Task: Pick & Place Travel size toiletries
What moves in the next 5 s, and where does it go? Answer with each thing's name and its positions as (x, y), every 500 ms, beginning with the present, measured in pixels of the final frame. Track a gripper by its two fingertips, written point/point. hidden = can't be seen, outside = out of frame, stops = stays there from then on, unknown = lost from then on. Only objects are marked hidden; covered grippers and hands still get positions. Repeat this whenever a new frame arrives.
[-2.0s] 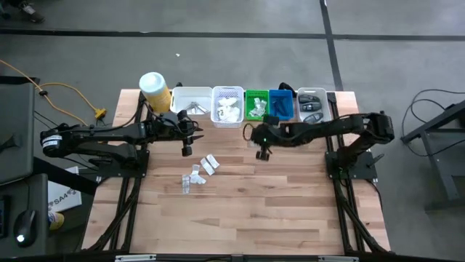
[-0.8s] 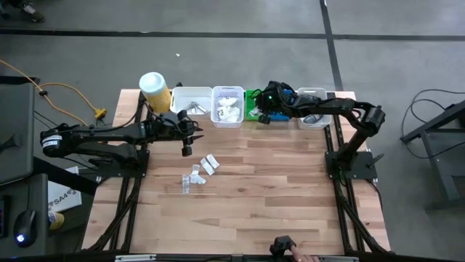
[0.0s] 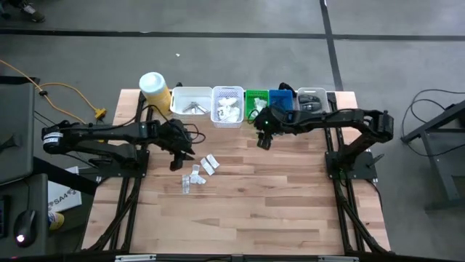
small translucent sachet: (195, 173) (195, 173) (195, 173) (195, 173) (195, 173) (196, 172) (197, 169) (204, 159) (213, 146) (218, 139) (222, 138)
robot's left gripper: (194, 154)/(194, 159) (192, 156)/(196, 163) (193, 163)/(197, 169) (195, 164)/(198, 171) (195, 167)/(198, 172) (197, 166)/(197, 166) (199, 166)/(199, 166) (202, 146)/(202, 146) (212, 138)/(212, 138) (215, 135)/(215, 135) (219, 135)/(219, 135)
robot's right gripper: (257, 132)/(260, 124) (256, 140)/(258, 132) (257, 140)/(259, 132) (257, 140)/(259, 132) (257, 140)/(259, 132) (257, 141)/(259, 133) (256, 146)/(258, 138) (248, 152)/(251, 145) (235, 156)/(237, 148) (230, 153)/(232, 144) (228, 141)/(231, 132)

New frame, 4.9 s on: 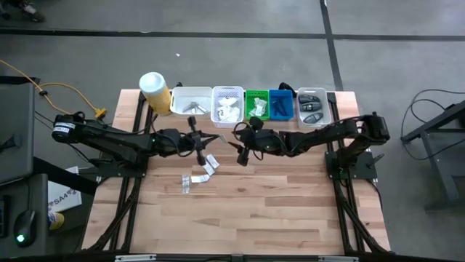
small translucent sachet: (222, 138) (222, 139) (222, 139) (222, 138) hidden (257, 104) stops
robot's left gripper: (219, 135)/(219, 135) (219, 136)/(219, 136) (220, 138)/(220, 138) (220, 138)/(220, 140) (212, 121)/(216, 131) (210, 119)/(215, 129) (209, 120)/(214, 131) (209, 121)/(214, 131) (209, 122)/(213, 132) (193, 139)/(197, 149) (184, 164)/(185, 173)
robot's right gripper: (229, 142)/(232, 133) (225, 144)/(228, 136) (222, 144)/(224, 135) (224, 140)/(224, 140) (239, 121)/(239, 120) (261, 97)/(261, 97) (263, 100)/(264, 100) (263, 103)/(263, 103) (260, 103)/(265, 102) (252, 121)/(258, 116) (253, 141)/(258, 134)

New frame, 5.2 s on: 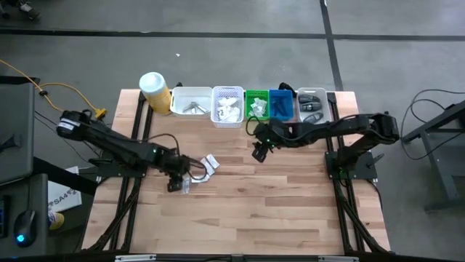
clear printed sachet: (186, 184) (187, 184) (188, 183) (196, 172) (206, 158) (215, 146) (218, 142) (223, 143) (224, 143) (234, 131) (251, 110)
robot's left gripper: (183, 169)/(183, 179) (186, 170)/(187, 179) (187, 170)/(187, 180) (188, 174)/(188, 175) (193, 161)/(193, 161) (215, 142)/(215, 142) (217, 138)/(217, 138) (222, 139)/(222, 139) (223, 141)/(224, 141) (220, 135)/(222, 142) (205, 131)/(209, 140)
robot's right gripper: (253, 143)/(257, 137) (254, 144)/(258, 138) (254, 145)/(258, 139) (254, 146)/(258, 139) (246, 151)/(249, 144) (225, 150)/(228, 143) (218, 150)/(221, 143) (218, 146)/(222, 139) (220, 144)/(220, 143) (225, 140)/(225, 140) (251, 107)/(251, 107)

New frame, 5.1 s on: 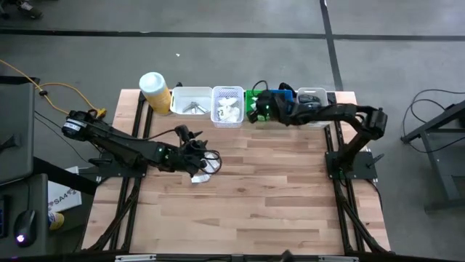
robot's left gripper: (203, 132)/(207, 140) (197, 135)/(202, 143) (197, 155)/(200, 164) (192, 172)/(189, 181) (193, 174)/(187, 181) (196, 175)/(189, 181) (197, 177)/(191, 183) (199, 178)/(192, 184) (199, 178)/(193, 182) (195, 179)/(195, 180) (202, 179)/(202, 179)
robot's right gripper: (255, 102)/(255, 102) (259, 104)/(263, 102) (256, 115)/(262, 111) (253, 131)/(258, 126) (254, 132)/(258, 127) (254, 132)/(258, 127) (254, 132)/(258, 127) (254, 132)/(258, 128) (255, 133)/(258, 128) (254, 138)/(257, 133) (239, 164)/(238, 157)

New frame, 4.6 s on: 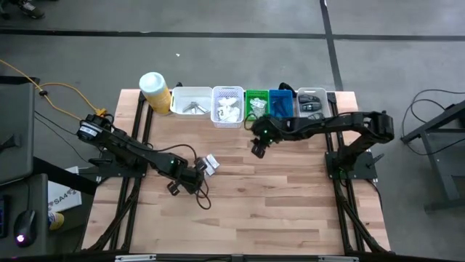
white toiletry packet: (203, 178) (210, 177) (222, 172) (225, 172) (225, 172) hidden hidden (258, 107) stops
robot's left gripper: (195, 179)/(195, 179) (205, 179)/(205, 179) (218, 174)/(218, 174) (223, 171)/(223, 171) (223, 172)/(223, 173) (218, 152)/(215, 161) (206, 146)/(205, 154) (203, 141)/(203, 148) (202, 145)/(202, 152) (197, 163)/(192, 169) (201, 162)/(196, 166)
robot's right gripper: (251, 140)/(254, 135) (238, 168)/(236, 161) (230, 173)/(227, 164) (229, 171)/(227, 162) (229, 167)/(229, 167) (240, 149)/(240, 149) (260, 111)/(260, 111) (256, 111)/(257, 110) (258, 113)/(264, 108) (255, 124)/(260, 118) (255, 126)/(260, 121)

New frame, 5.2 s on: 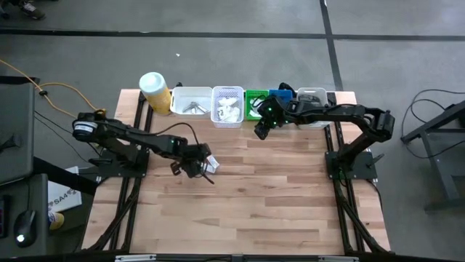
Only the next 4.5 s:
white toiletry packet: (207, 167) (207, 167) (208, 166) (215, 166) (226, 165) (233, 160) (235, 158) (236, 158) (237, 158) hidden
robot's left gripper: (202, 162)/(196, 165) (204, 162)/(198, 165) (204, 164)/(200, 166) (201, 166)/(201, 166) (213, 171)/(213, 171) (227, 163)/(227, 163) (228, 161)/(228, 161) (229, 160)/(229, 160) (228, 160)/(228, 160) (221, 144)/(220, 153)
robot's right gripper: (255, 127)/(260, 121) (255, 127)/(260, 121) (255, 127)/(260, 121) (254, 131)/(258, 125) (244, 159)/(244, 150) (239, 169)/(238, 159) (237, 166)/(237, 156) (234, 163)/(233, 154) (234, 157)/(234, 157) (242, 142)/(242, 142)

